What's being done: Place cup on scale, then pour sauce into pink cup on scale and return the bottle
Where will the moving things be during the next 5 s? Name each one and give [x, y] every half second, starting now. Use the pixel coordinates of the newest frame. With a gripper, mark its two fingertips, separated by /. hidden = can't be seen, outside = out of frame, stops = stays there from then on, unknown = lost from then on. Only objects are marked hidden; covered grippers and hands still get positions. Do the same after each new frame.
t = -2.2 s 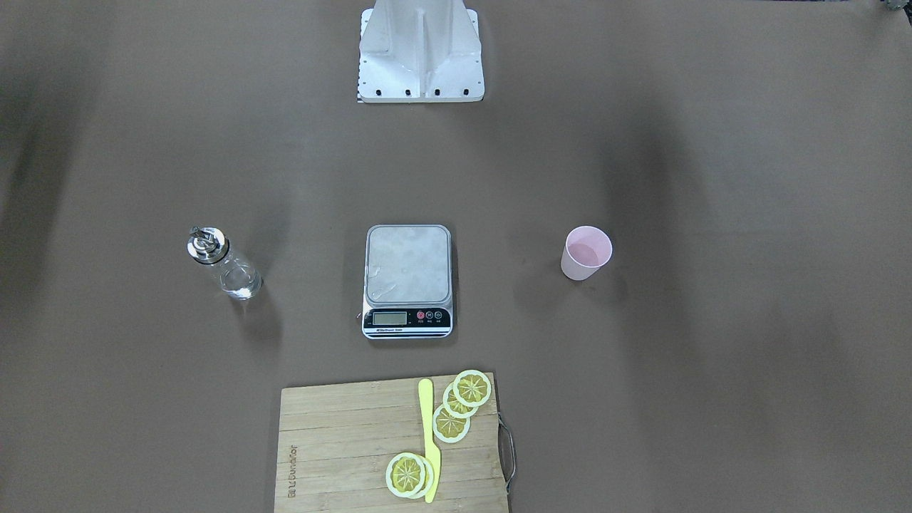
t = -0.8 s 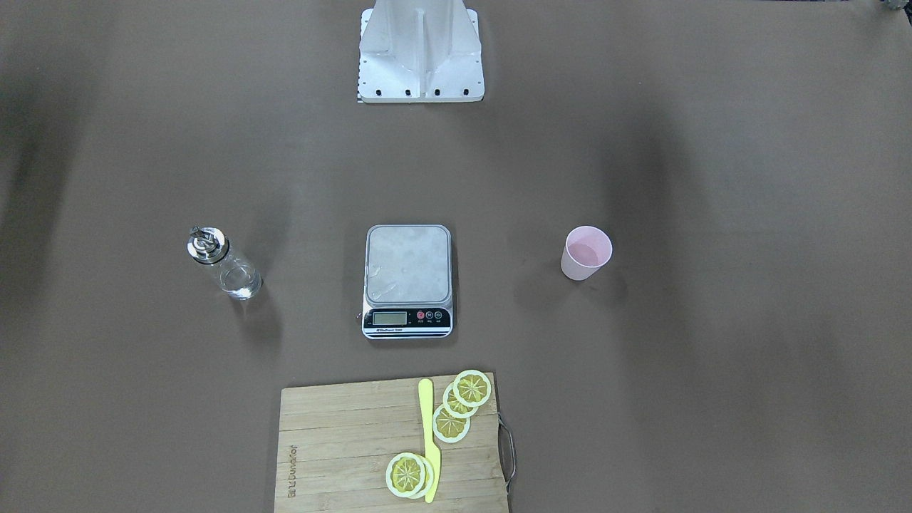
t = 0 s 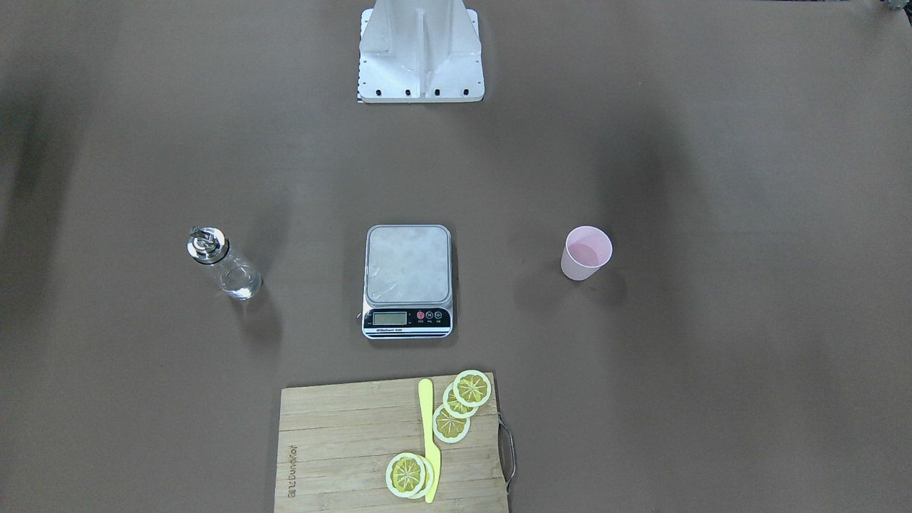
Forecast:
pink cup: [586, 252] [586, 252] [586, 252] [586, 252] [586, 252] [586, 252] [586, 252] [586, 252] [586, 252] [574, 251] [528, 248]
robot's left gripper: outside outside outside [862, 201]/[809, 205] [716, 221]/[666, 231] [655, 235]/[608, 245] [641, 242]/[596, 251] [633, 245]/[594, 252] [622, 244]/[592, 249] [604, 246]/[603, 246] [595, 231]/[594, 231]

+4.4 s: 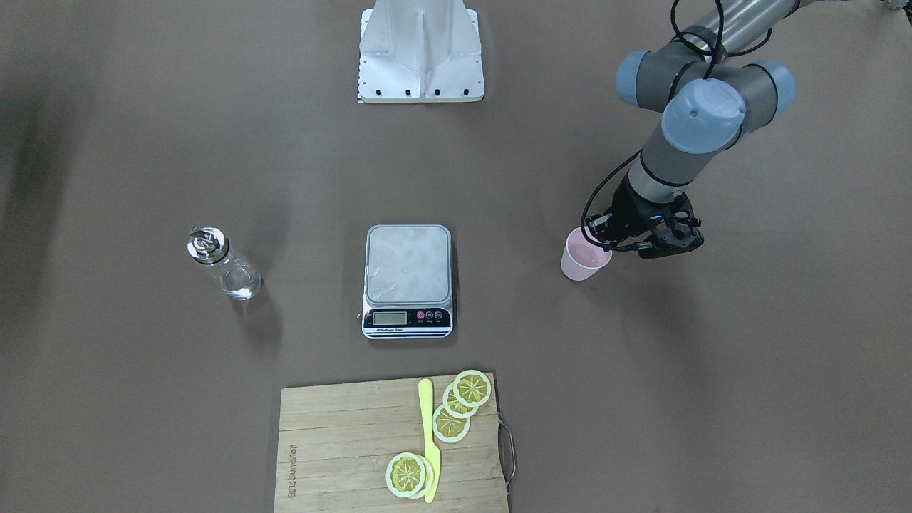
pink cup: [586, 252] [540, 249] [494, 245] [454, 242] [429, 243] [413, 245] stops
robot's left gripper: [610, 246]/[600, 248] [599, 234]/[598, 234] [551, 226]/[550, 227] [464, 230]/[463, 230] [439, 232]/[438, 232] [434, 234]/[433, 234] [432, 236]/[431, 236] [441, 229]/[415, 238] [491, 209]/[438, 223] [553, 211]/[500, 225] [593, 211]/[539, 223]
robot's right gripper: outside outside outside outside outside outside outside outside outside outside [106, 157]/[39, 184]

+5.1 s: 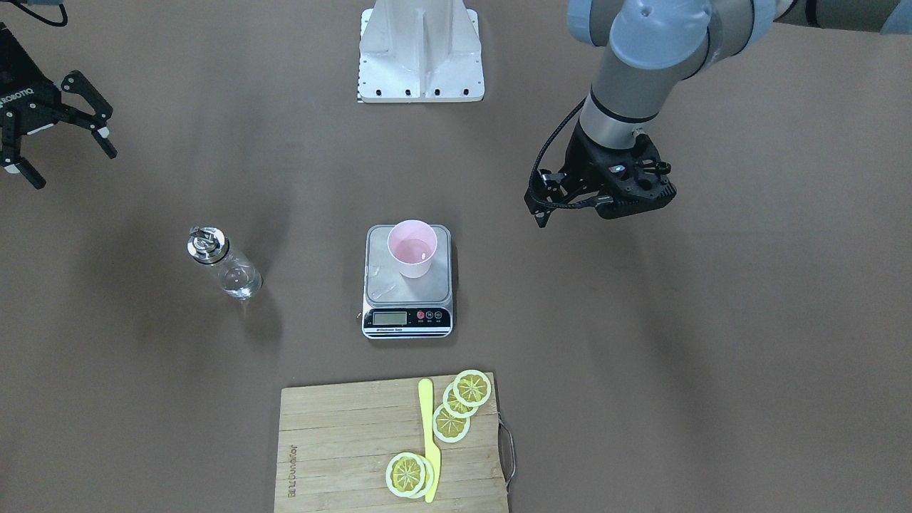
robot's left gripper: [594, 212]/[541, 223] [600, 213]/[547, 224] [611, 219]/[559, 232] [612, 223]/[560, 237] [610, 226]/[558, 239] [607, 229]/[555, 242] [606, 229]/[554, 241] stops
robot's right gripper: [113, 157]/[47, 183] [177, 161]/[118, 184] [213, 176]/[158, 196] [230, 186]/[174, 205] [231, 210]/[176, 228] [239, 226]/[186, 245] [244, 232]/[190, 253] [240, 239]/[184, 259] [249, 248]/[193, 268] [250, 252]/[196, 272] [246, 258]/[208, 273]

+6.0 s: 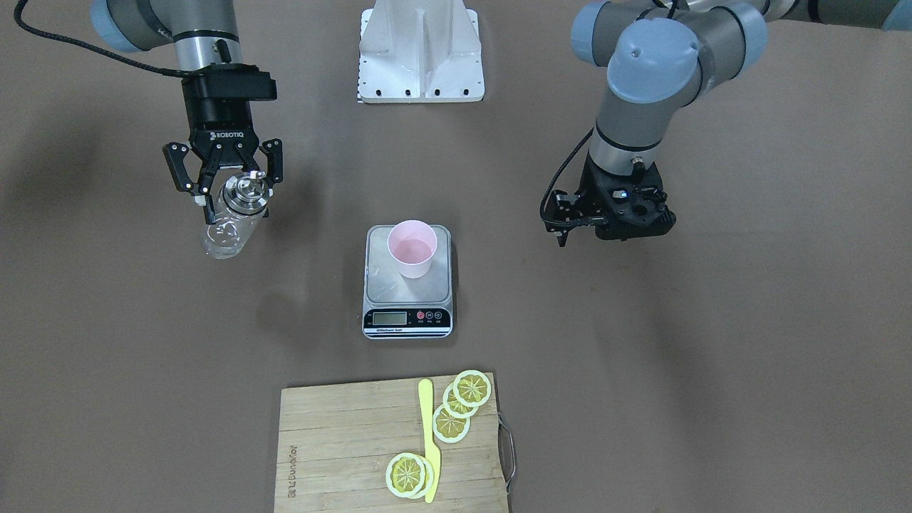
glass bottle with metal spout: [235, 215] [261, 206] [277, 210] [292, 215] [296, 228] [300, 241] [305, 251] [310, 250] [315, 249] [315, 246] [293, 240]
robot's left gripper: [619, 237]/[563, 242] [703, 249]/[641, 252] [758, 268]/[696, 268] [819, 266]/[757, 268] [855, 259]/[791, 260] [863, 258]/[799, 259] stops
robot's right gripper: [259, 219]/[214, 225] [282, 212]/[246, 213] [302, 208]/[279, 206] [308, 221]/[294, 219] [320, 241]/[309, 241] [315, 257]/[309, 256] [316, 259]/[315, 256] [319, 256]/[320, 253] [328, 255]/[321, 250] [337, 251]/[316, 249] [318, 244]/[281, 246]

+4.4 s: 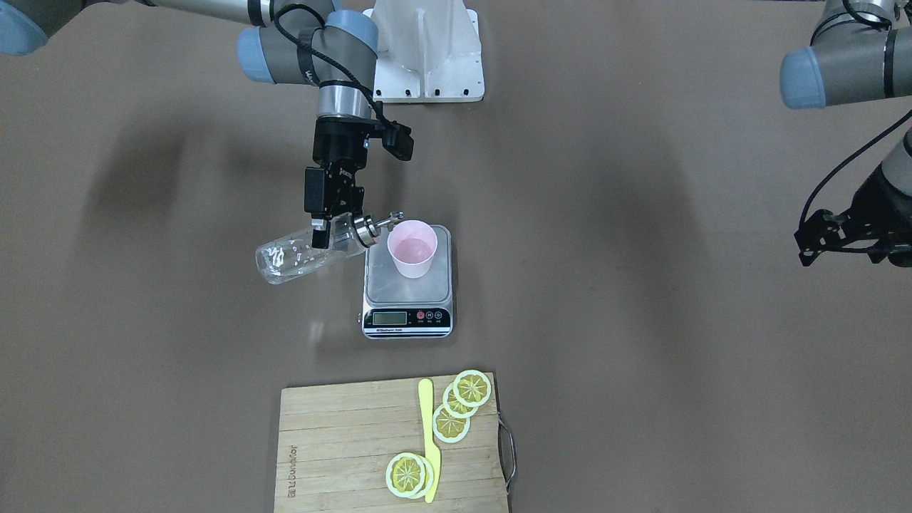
glass bottle with metal spout: [319, 248] [302, 239] [255, 251] [206, 265] [187, 288] [169, 310] [161, 315] stops
robot's left gripper: [867, 261]/[803, 262] [867, 261]/[803, 263] [891, 259]/[824, 259] outside/[898, 231] outside stops
robot's right gripper: [336, 254]/[318, 251] [325, 243]/[291, 245] [282, 253]/[238, 258] [231, 268]/[182, 275] [223, 279]/[175, 285] [190, 311]/[145, 320] [180, 317]/[134, 325] stops

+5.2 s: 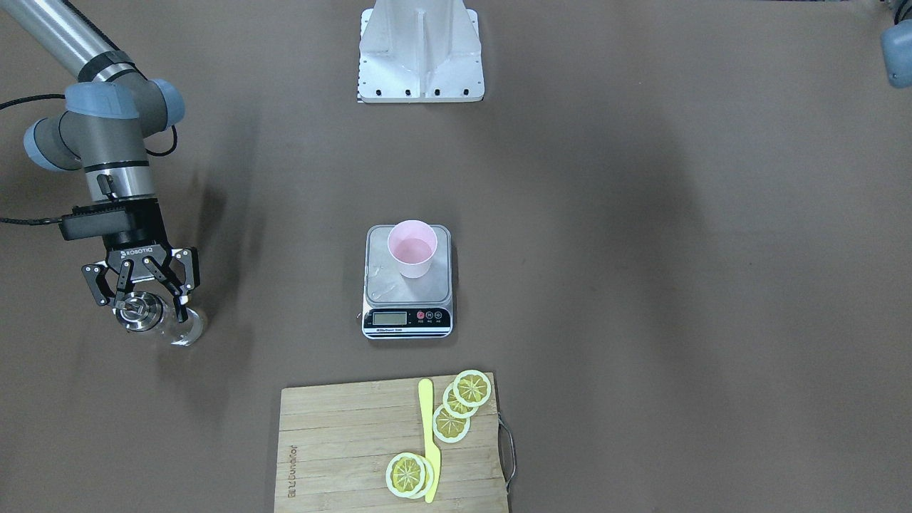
robot's right gripper: [179, 320]/[135, 327] [188, 311]/[125, 322] [180, 275]/[118, 287] [150, 203]/[87, 220] [12, 197]/outside outside outside outside outside outside outside

